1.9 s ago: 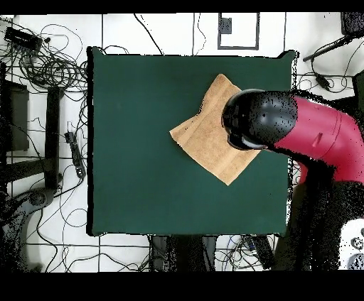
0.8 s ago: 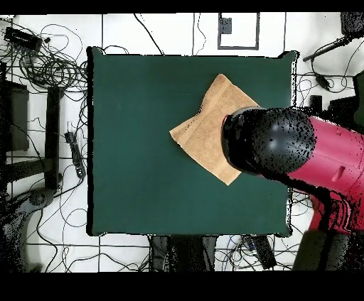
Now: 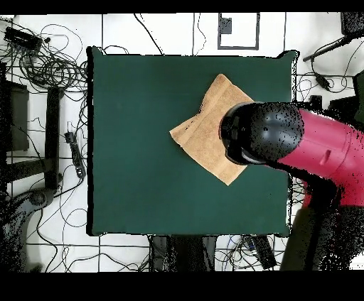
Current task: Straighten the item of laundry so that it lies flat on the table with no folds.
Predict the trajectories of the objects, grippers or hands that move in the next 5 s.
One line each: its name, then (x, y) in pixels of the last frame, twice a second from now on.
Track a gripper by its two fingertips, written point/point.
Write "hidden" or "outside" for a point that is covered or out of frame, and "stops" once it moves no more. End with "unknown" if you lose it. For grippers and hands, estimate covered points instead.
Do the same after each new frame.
gripper: (240, 129)/(256, 132) (234, 130)/(249, 132) (234, 127)/(248, 129) (242, 121)/(258, 123) (251, 109)/(268, 112) (251, 106)/(269, 109) (253, 94)/(270, 97) (245, 96)/(260, 98) (238, 104)/(252, 106) (235, 107)/(249, 109) (234, 107)/(248, 108)

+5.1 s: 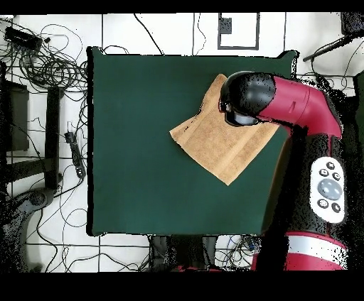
gripper: (234, 107)/(247, 108) (231, 109)/(244, 110) (230, 111)/(242, 113) (226, 113)/(238, 114) (219, 119)/(230, 120) (217, 119)/(228, 120) (217, 119)/(228, 120) (217, 119)/(228, 120) (222, 121)/(232, 123) (229, 125)/(240, 126) (230, 125)/(241, 127)

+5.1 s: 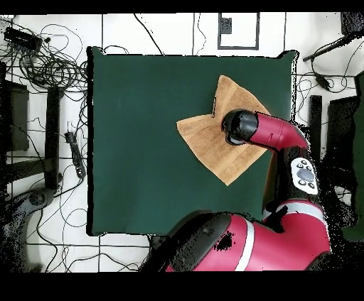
tan towel: (230, 129) (230, 129) (230, 129) (229, 129) (229, 129) (229, 129) (227, 129) (221, 128) (205, 126) (201, 125) (195, 125)
gripper: (230, 125)/(241, 127) (230, 125)/(240, 127) (229, 125)/(240, 127) (228, 125)/(239, 126) (228, 125)/(238, 126) (227, 125)/(238, 126) (225, 125)/(236, 126) (209, 123)/(220, 123) (192, 122)/(202, 121) (189, 122)/(199, 121) (178, 122)/(189, 122)

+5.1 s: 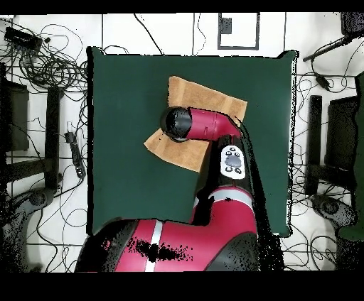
tan towel: (194, 125) (180, 124) (168, 123) (161, 123) stops
gripper: (178, 122)/(189, 122) (163, 120)/(174, 120) (149, 118)/(160, 119) (135, 119)/(146, 120) (135, 119)/(146, 120) (135, 122)/(145, 123) (134, 119)/(146, 120) (152, 113)/(163, 115) (176, 115)/(187, 117) (188, 117)/(199, 118) (189, 124)/(200, 125)

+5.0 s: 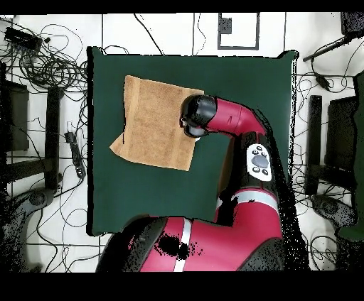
tan towel: (159, 123) (159, 123) (159, 123) (160, 122) (161, 120) (163, 116) (165, 116) (174, 114) (188, 113) (196, 112) (197, 112)
gripper: (189, 124)/(200, 125) (188, 122)/(198, 123) (183, 120)/(193, 121) (184, 119)/(194, 120) (187, 111)/(197, 112) (188, 107)/(199, 107) (189, 106)/(200, 106) (203, 104)/(213, 104) (221, 106)/(231, 106) (229, 109)/(240, 109) (227, 115)/(238, 115)

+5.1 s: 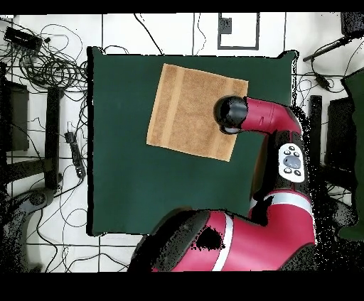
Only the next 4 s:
gripper: (228, 114)/(238, 114) (223, 125)/(235, 126) (227, 123)/(240, 125) (258, 100)/(274, 101) (305, 77)/(323, 75) (325, 63)/(343, 61) (340, 53)/(358, 52) (362, 44)/outside (355, 30)/outside

